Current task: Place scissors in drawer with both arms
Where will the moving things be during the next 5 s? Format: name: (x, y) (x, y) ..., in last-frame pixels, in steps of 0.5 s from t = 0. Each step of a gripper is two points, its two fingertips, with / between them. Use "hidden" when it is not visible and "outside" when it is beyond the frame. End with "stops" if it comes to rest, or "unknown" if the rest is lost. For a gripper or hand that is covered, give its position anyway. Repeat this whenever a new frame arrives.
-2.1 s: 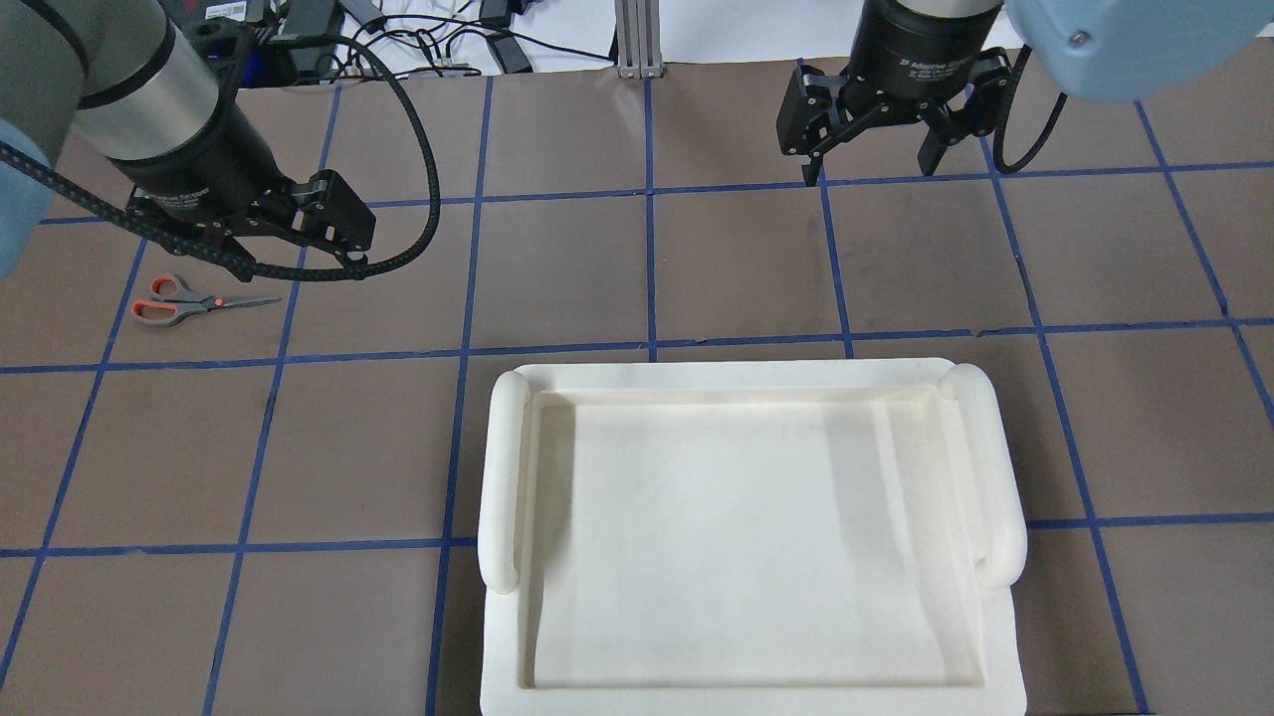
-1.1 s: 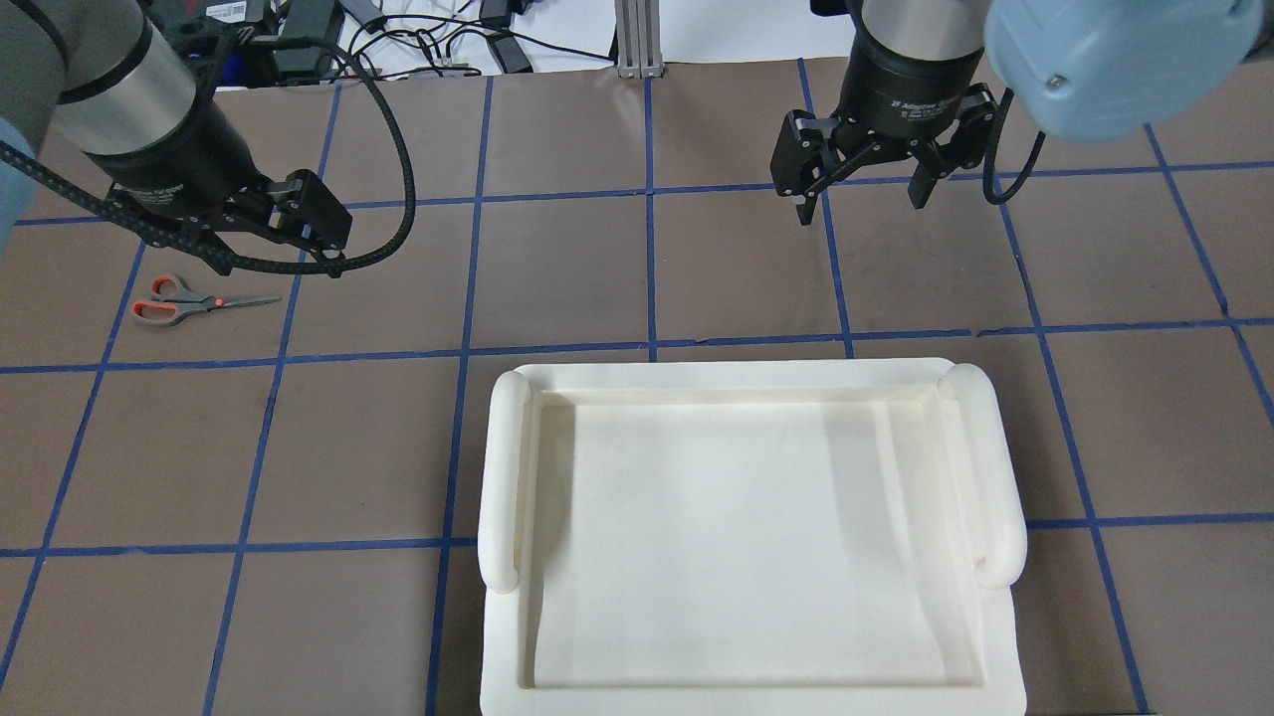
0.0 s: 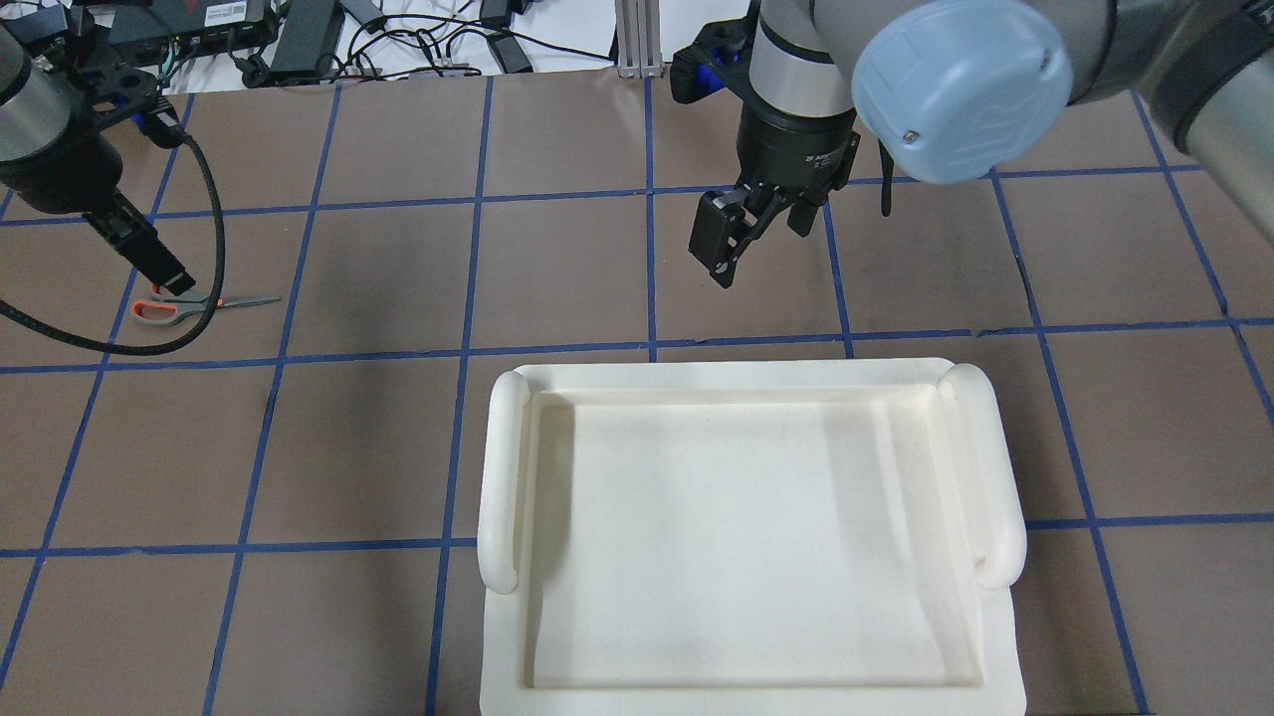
orange-handled scissors: (197, 300) (197, 300) (197, 300) (197, 300) (197, 300) (197, 300) (196, 298) (195, 283) (202, 241) (215, 213) (217, 213)
robot's left gripper: (143, 237)/(189, 288) (146, 254)/(162, 311) (179, 257)/(178, 315) (197, 274)/(190, 330) (209, 277)/(199, 333) (215, 280)/(204, 333) (214, 295)/(209, 320) (214, 279)/(209, 301) (223, 233)/(218, 257) (232, 204)/(227, 229) (235, 204)/(230, 230)
robot's right gripper: (724, 280)/(796, 233) (729, 298)/(781, 242) (732, 317)/(773, 258) (726, 331)/(757, 270) (731, 332)/(744, 267) (739, 334)/(736, 270) (730, 346)/(720, 283) (723, 368)/(712, 307) (724, 388)/(713, 328) (714, 401)/(703, 341) (711, 404)/(699, 345)

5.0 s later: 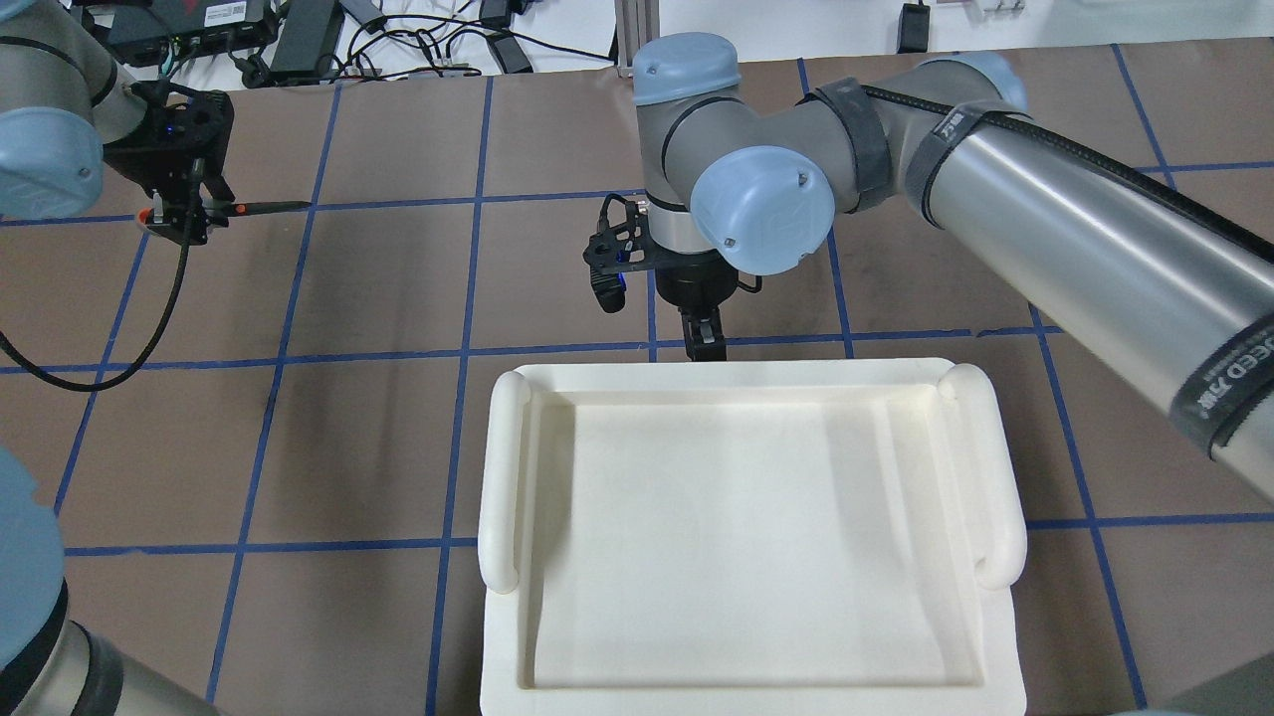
wooden drawer with white handle: hidden hidden hidden hidden hidden (713, 443) (713, 428) (712, 407) (709, 390) (705, 380) (705, 371)
robot's right gripper: (710, 404)/(699, 346) (713, 409)/(701, 351) (715, 410)/(702, 353) (710, 402)/(698, 343) (706, 390)/(694, 331) (701, 370)/(688, 308) (701, 353)/(689, 291) (705, 328)/(695, 266) (699, 310)/(689, 249) (695, 301)/(685, 241) (693, 295)/(684, 234)

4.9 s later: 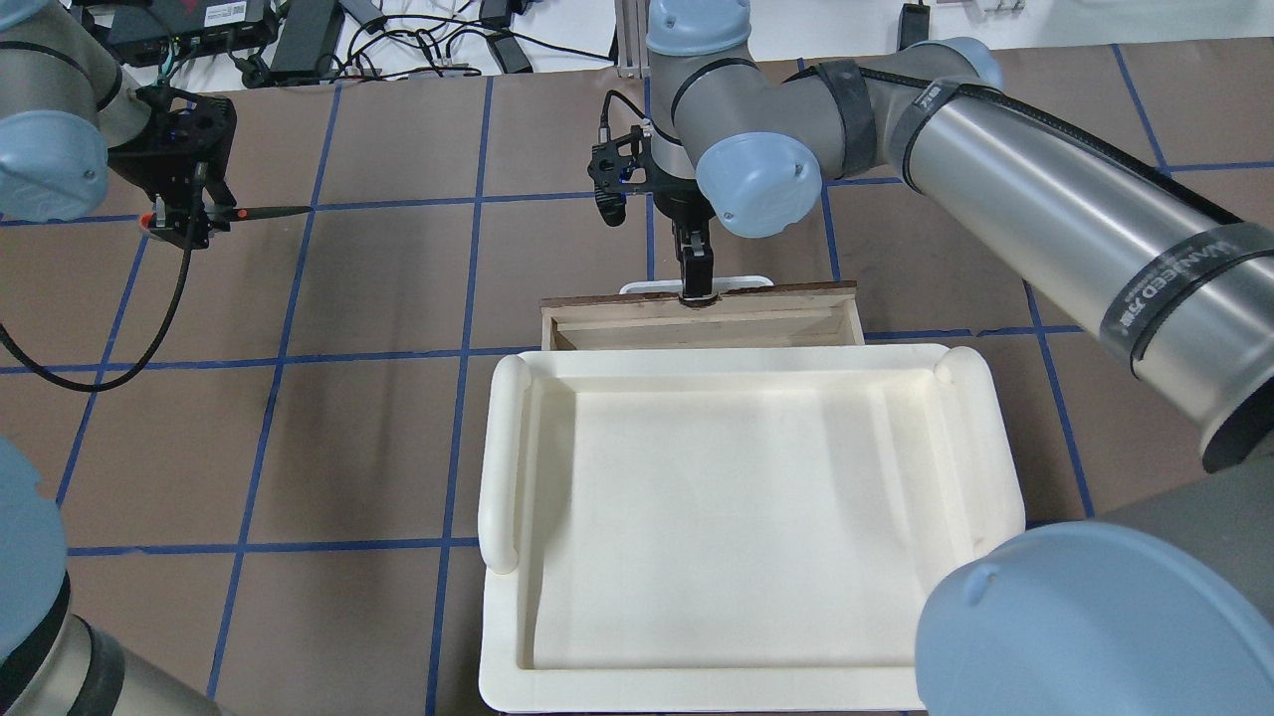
orange-handled scissors: (219, 217) (221, 217) (221, 217) (223, 217) (224, 217) (225, 217) (247, 210) (301, 195) (403, 190) (496, 201) (571, 244)
wooden drawer with white handle: (705, 374) (704, 360) (703, 352) (702, 345) stops
robot's left gripper: (236, 209)/(231, 235) (237, 210)/(232, 236) (240, 212)/(234, 237) (240, 212)/(235, 237) (241, 212)/(235, 238) (241, 212)/(235, 238) (252, 205)/(247, 230) (320, 188)/(317, 214) (419, 174)/(418, 202) (524, 188)/(525, 217) (595, 234)/(597, 263)
robot's right gripper: (693, 296)/(684, 236) (693, 283)/(684, 222) (691, 273)/(682, 211) (690, 264)/(681, 202) (689, 257)/(681, 194) (692, 250)/(685, 187) (712, 226)/(709, 158) (775, 204)/(779, 130) (830, 203)/(859, 129) (838, 185)/(903, 125) (836, 163)/(929, 126)

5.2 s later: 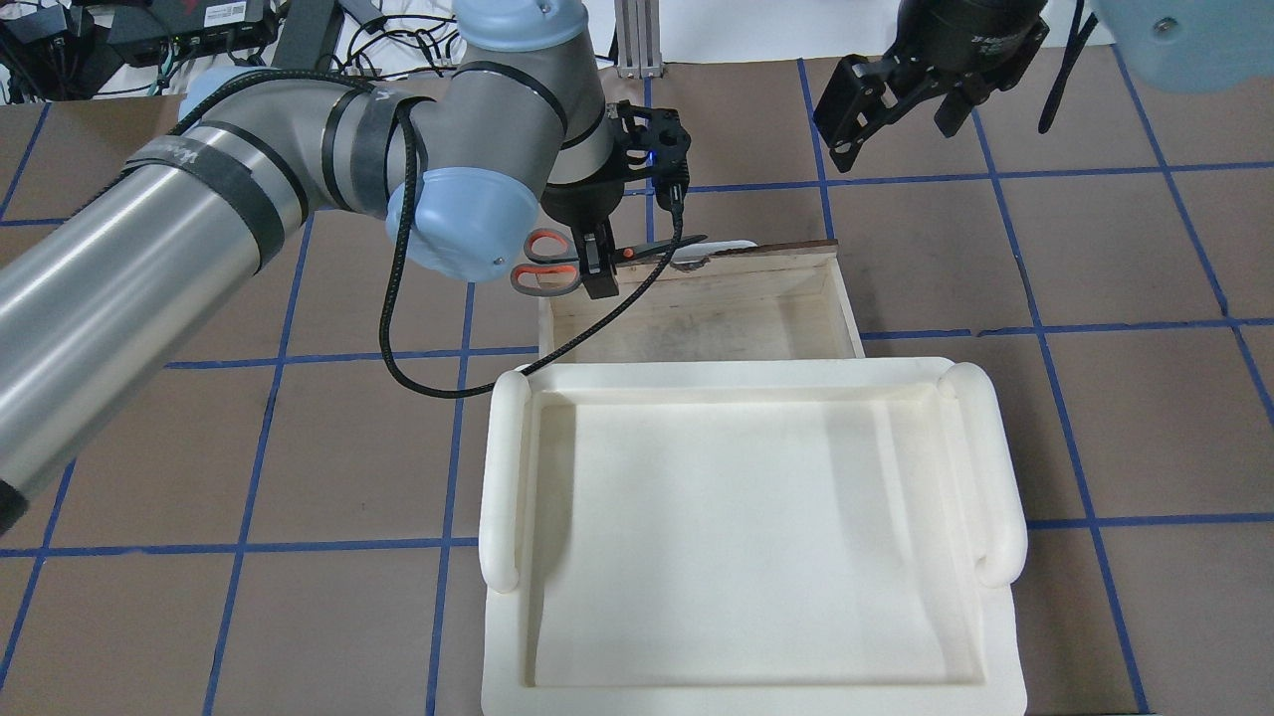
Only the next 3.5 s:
orange-handled scissors: (597, 259) (642, 298) (661, 323) (667, 340) stops
robot's left gripper: (608, 252)/(611, 281) (650, 292)/(655, 321) (667, 307)/(673, 338) (651, 279)/(666, 334) (521, 198)/(580, 238) (350, 162)/(440, 165) (276, 181)/(372, 176) (254, 207)/(355, 200)
robot's right gripper: (842, 161)/(939, 129) (864, 161)/(970, 143) (873, 168)/(979, 151) (879, 167)/(986, 152) stops

